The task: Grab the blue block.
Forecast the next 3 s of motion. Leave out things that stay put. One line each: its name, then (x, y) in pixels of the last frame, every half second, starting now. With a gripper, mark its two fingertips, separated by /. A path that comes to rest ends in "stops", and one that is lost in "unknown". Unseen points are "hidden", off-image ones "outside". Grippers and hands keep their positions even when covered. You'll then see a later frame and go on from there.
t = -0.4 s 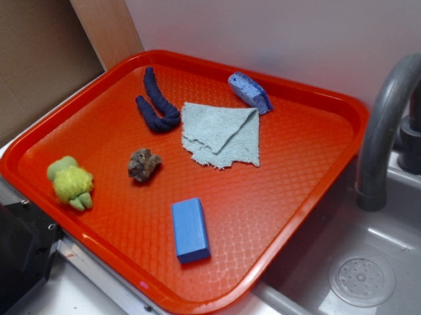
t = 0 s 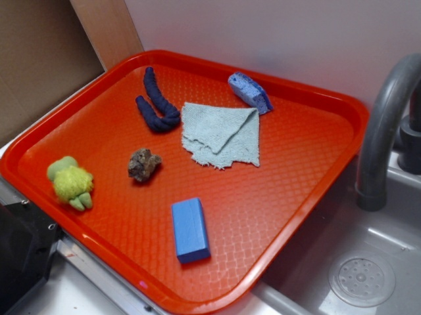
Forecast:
blue rectangular block: (191, 230) (191, 230) (191, 230) (191, 230) (191, 230) (187, 228) (170, 215)
robot's right gripper: outside (46, 48)/(90, 33) (104, 113)/(174, 85) (118, 166)/(180, 147) (151, 196)/(212, 180) (163, 225)/(221, 212) (174, 227)/(216, 218)

